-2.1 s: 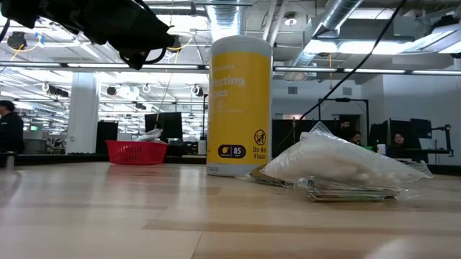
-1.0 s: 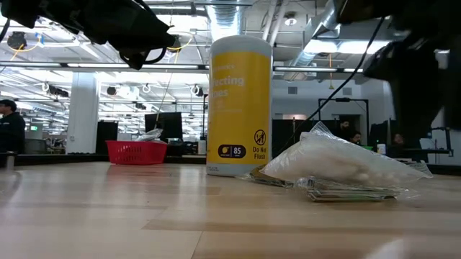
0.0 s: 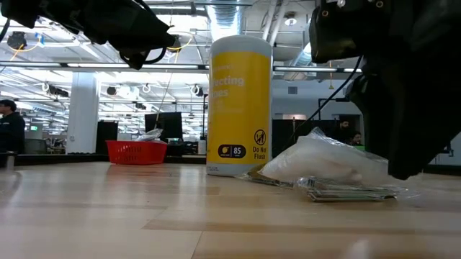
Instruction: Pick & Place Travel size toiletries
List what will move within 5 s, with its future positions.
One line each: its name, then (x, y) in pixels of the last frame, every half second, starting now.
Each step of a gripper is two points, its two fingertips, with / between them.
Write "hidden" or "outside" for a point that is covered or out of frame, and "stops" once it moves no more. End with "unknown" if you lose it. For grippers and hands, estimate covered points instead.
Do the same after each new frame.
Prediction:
clear bag of white cotton balls: (337, 161) (338, 161) (371, 138) (421, 101) hidden hidden hidden hidden hidden hidden hidden
robot's right gripper: (397, 181)/(374, 173) (390, 178)/(389, 178) (407, 166)/(407, 166) outside outside outside outside outside outside outside outside

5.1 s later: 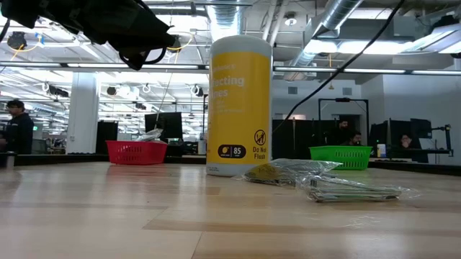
clear bag of stacked sachets: (353, 190) (353, 190) (353, 190) (353, 190) (353, 190) (353, 190) (360, 192) (362, 192) (314, 102) (277, 35) hidden
robot's left gripper: (171, 41)/(166, 32) (171, 41)/(166, 32) (171, 41)/(166, 32) (171, 41)/(166, 32) (171, 41)/(166, 32) (170, 45)/(164, 36) (169, 46)/(164, 38) (169, 44)/(164, 36) (171, 39)/(166, 31) (179, 14)/(174, 3) outside
robot's right gripper: outside outside outside/(402, 69) (382, 158)/(353, 151) (358, 163)/(333, 157) (353, 200)/(331, 188) (348, 220)/(336, 211) (341, 206)/(336, 203) (309, 155)/(305, 155) (252, 6)/(249, 11) outside

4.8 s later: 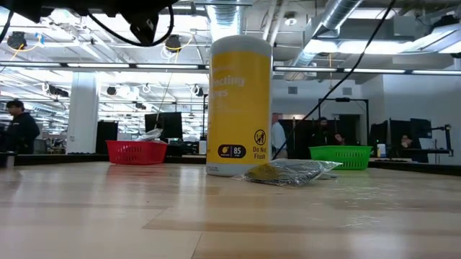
robot's left gripper: outside outside outside outside outside outside outside outside outside (132, 8)/(129, 2) outside

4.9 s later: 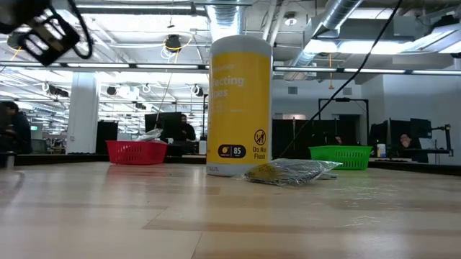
robot's left gripper: outside outside outside outside outside outside (11, 42)/outside (29, 36)/(6, 17) (29, 32)/(5, 13) (31, 24)/(5, 4) (66, 29)/(48, 13)
robot's right gripper: outside outside outside outside outside (304, 22)/(300, 34) (330, 81)/(324, 83) (337, 122)/(334, 120) (335, 158)/(333, 155) (334, 154)/(332, 154) (331, 171)/(329, 170)

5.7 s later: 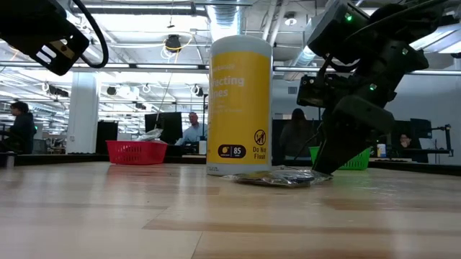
small flat toiletry packet: (303, 173) (302, 173) (292, 172) (288, 106) (283, 41) hidden hidden hidden hidden hidden hidden
robot's left gripper: (67, 28)/(49, 12) (67, 28)/(49, 12) (67, 27)/(49, 11) (68, 25)/(50, 9) (122, 3)/outside outside outside outside outside outside outside
robot's right gripper: (315, 179)/(314, 178) (312, 177)/(312, 177) (314, 190)/(314, 189) (326, 150)/(326, 150) (307, 67)/(306, 69) outside outside outside outside outside outside

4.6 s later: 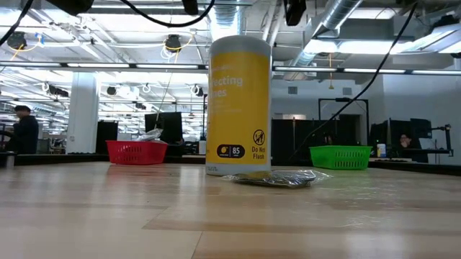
robot's left gripper: outside outside outside outside outside outside outside outside outside outside (69, 23)/(47, 1)
robot's right gripper: outside outside outside outside outside/(246, 17) outside/(252, 15) outside/(255, 18) outside/(257, 26) (267, 4)/(260, 33) (299, 73)/(295, 94) (322, 130)/(325, 145)

